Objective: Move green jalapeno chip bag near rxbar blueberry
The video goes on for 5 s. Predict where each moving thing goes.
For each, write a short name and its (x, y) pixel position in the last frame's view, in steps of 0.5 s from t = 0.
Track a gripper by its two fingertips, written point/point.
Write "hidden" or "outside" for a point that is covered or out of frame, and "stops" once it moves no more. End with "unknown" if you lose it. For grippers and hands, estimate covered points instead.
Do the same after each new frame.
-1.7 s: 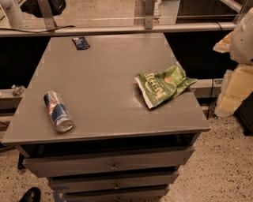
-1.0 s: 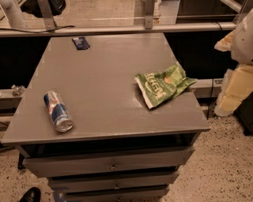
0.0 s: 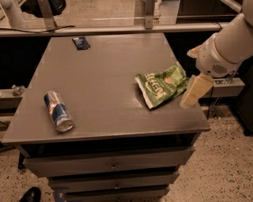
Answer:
green jalapeno chip bag: (164, 85) (164, 85) (164, 84) (162, 77) (163, 75) (165, 66) (168, 50) (168, 43) (165, 40) (148, 33) (132, 26)
robot gripper with yellow fingers: (184, 105)/(188, 54) (173, 102)/(176, 58) (162, 99)/(164, 62) (158, 90)/(160, 70) (159, 86)/(159, 73) (161, 75)/(161, 63) (163, 58)/(163, 47) (163, 52)/(164, 41) (160, 50)/(161, 39) (144, 42)/(145, 32) (128, 35)/(129, 26)

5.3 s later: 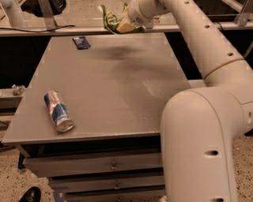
green jalapeno chip bag: (121, 22) (114, 26) (111, 30) (110, 31) (110, 31) (109, 34) (109, 40) stops
robot gripper with yellow fingers: (118, 30)/(119, 21) (110, 34)/(111, 26) (108, 38)/(109, 29) (107, 38)/(108, 30) (106, 39)/(107, 30) (105, 42)/(108, 29) (105, 51)/(111, 23) (108, 50)/(114, 18) (117, 47)/(125, 11) (131, 45)/(139, 6) (143, 49)/(147, 9)

